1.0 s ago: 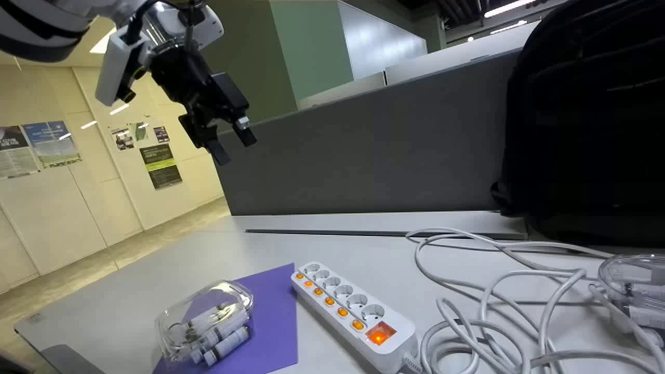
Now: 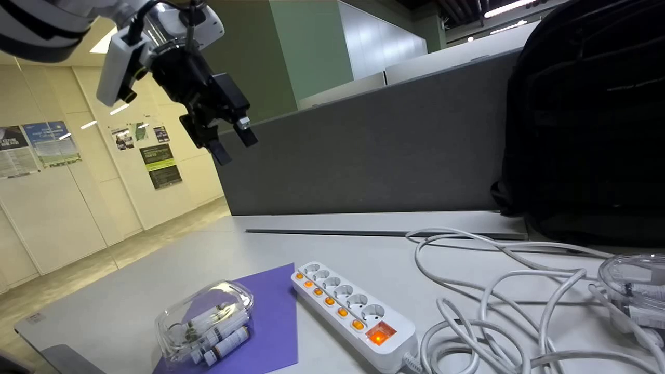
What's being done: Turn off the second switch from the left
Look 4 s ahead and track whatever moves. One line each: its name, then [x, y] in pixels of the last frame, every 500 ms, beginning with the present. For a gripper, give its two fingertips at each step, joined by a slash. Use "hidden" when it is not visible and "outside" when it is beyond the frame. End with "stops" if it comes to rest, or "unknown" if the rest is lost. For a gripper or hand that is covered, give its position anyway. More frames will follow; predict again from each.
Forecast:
robot gripper: [224, 163]/[250, 144] [253, 195]/[272, 184] [282, 226]/[295, 224] [298, 253]/[304, 253] [302, 263]/[306, 263] [304, 269]/[308, 269] [305, 277]/[310, 277] [307, 283]/[311, 283] [308, 285]/[312, 285]

